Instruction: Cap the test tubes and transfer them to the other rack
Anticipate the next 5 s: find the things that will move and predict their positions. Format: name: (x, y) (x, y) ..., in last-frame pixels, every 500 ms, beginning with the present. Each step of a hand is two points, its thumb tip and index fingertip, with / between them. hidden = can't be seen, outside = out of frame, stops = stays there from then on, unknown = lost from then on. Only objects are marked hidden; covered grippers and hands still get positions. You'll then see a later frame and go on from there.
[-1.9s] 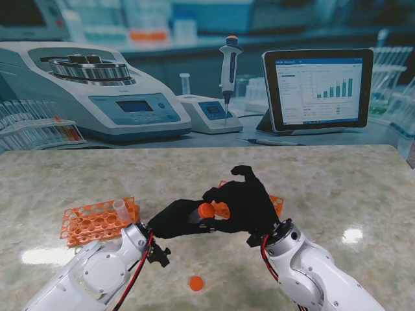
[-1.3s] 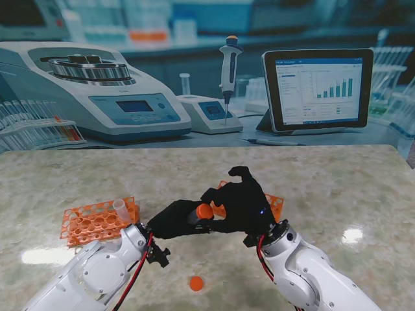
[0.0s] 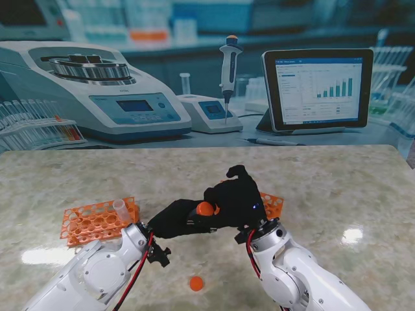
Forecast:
clear test tube: (194, 216) (194, 214) (195, 216) (196, 217) (196, 219) (195, 220) (195, 222) stops
orange screw cap: (205, 209) (205, 208) (206, 210) (207, 211) (207, 213) (207, 215) (206, 217) (205, 219) stops
left robot hand: (215, 229)/(208, 204) (215, 228)/(208, 203) (215, 229)/(209, 204) (216, 230)/(210, 204) (215, 231)/(210, 205) (214, 233)/(209, 208) (212, 234)/(208, 210) (210, 236)/(207, 213) stops
right robot hand: (189, 221)/(206, 198) (186, 214)/(206, 197) (194, 214)/(209, 196) (202, 213)/(211, 195) (203, 216)/(208, 199) (201, 222)/(201, 207) (198, 228)/(195, 214) (197, 231)/(190, 219) (197, 233)/(188, 223) (197, 234)/(188, 229) (200, 235)/(191, 231)

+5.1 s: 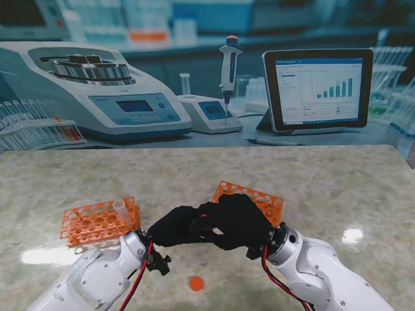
clear test tube: (195, 225) (196, 224) (198, 223) (197, 224) (196, 225) (196, 225) (200, 223) (205, 222) (216, 221) (233, 218) (249, 212)
orange screw cap: (207, 222) (209, 222) (210, 222) (211, 223) (210, 223) (211, 223) (216, 224) (223, 226) (234, 226) (250, 221) (262, 212)
left robot hand: (212, 238)/(209, 213) (212, 238)/(211, 211) (212, 237)/(213, 210) (211, 238)/(212, 211) (210, 239)/(210, 213) (210, 239)/(211, 213) (210, 237)/(214, 211) (212, 235)/(219, 211) (213, 230)/(220, 212) (210, 226)/(218, 212) (208, 227)/(217, 216)
right robot hand: (200, 235)/(192, 231) (203, 236)/(194, 232) (205, 238)/(196, 233) (202, 237)/(194, 232) (199, 236)/(193, 231) (200, 236)/(193, 231) (204, 235)/(197, 231) (211, 235)/(203, 231) (222, 234)/(216, 231) (238, 228)/(231, 226) (252, 219)/(246, 216)

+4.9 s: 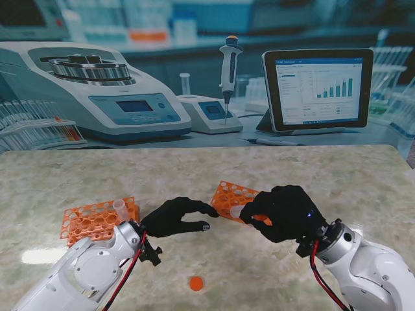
clear test tube: (246, 213) (257, 209) (264, 203) (257, 200) (250, 196) (246, 194) (250, 192) (250, 193) (247, 196) stops
orange screw cap: (260, 214) (268, 206) (271, 197) (263, 193) (254, 188) (250, 184) (254, 182) (254, 183) (251, 186) (248, 189) (248, 188)
right robot hand: (250, 221)/(243, 218) (261, 213)/(254, 209) (266, 205)/(259, 202) (259, 201)/(252, 198) (251, 197)/(244, 194) (248, 193)/(242, 190) (252, 191)/(246, 188) (252, 191)/(246, 189) (250, 194)/(244, 193) (246, 200)/(239, 193) (241, 199)/(236, 188)

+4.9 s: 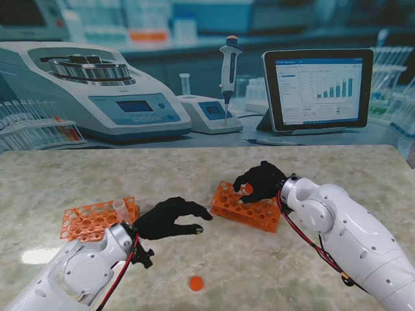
left robot hand: (202, 230)/(211, 218) (202, 230)/(211, 218) (202, 229)/(212, 218) (203, 229)/(213, 218) (199, 227)/(209, 215) (186, 220)/(196, 205) (162, 209)/(173, 192) (132, 207)/(140, 188) (112, 210)/(118, 190) (107, 217)/(111, 198) (113, 222)/(112, 201)
right robot hand: (241, 200)/(235, 189) (243, 196)/(239, 182) (244, 207)/(239, 190) (240, 237)/(236, 216) (238, 249)/(233, 228) stops

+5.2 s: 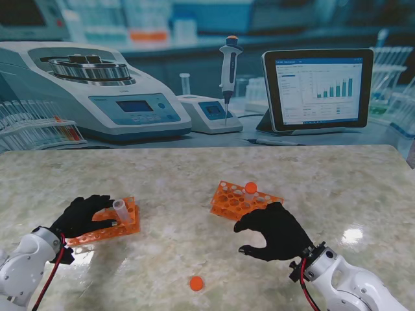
clear test tube: (123, 212) (123, 212) (123, 213) (124, 214) (124, 213) (123, 212) (122, 210) (123, 206) (132, 202) (147, 198) (160, 195)
left robot hand: (116, 223)/(113, 202) (123, 221)/(120, 201) (129, 220)/(130, 201) (135, 219)/(137, 201) (136, 217)/(139, 203) (134, 216)/(138, 203) (133, 215)/(137, 201) (135, 212)/(139, 199) (146, 209)/(148, 200) (160, 207)/(160, 199) (175, 204)/(175, 196)

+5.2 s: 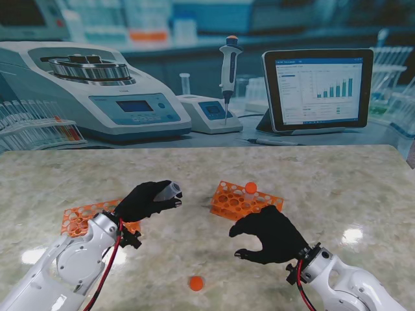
clear test tube: (166, 193) (170, 196) (174, 200) (177, 202) (180, 204) (182, 205) (183, 207) stops
left robot hand: (180, 203)/(180, 195) (184, 207)/(182, 194) (189, 210)/(183, 193) (192, 212)/(185, 194) (195, 214)/(187, 195) (197, 215)/(190, 196) (197, 217)/(190, 197) stops
right robot hand: (235, 255)/(231, 235) (233, 256)/(228, 237) (231, 258)/(225, 238) (226, 265)/(219, 245) (220, 276)/(211, 255) (214, 287)/(202, 266) (206, 295)/(192, 275) (198, 304)/(183, 285) (198, 303)/(182, 287) (198, 298)/(183, 283) (200, 292)/(185, 281)

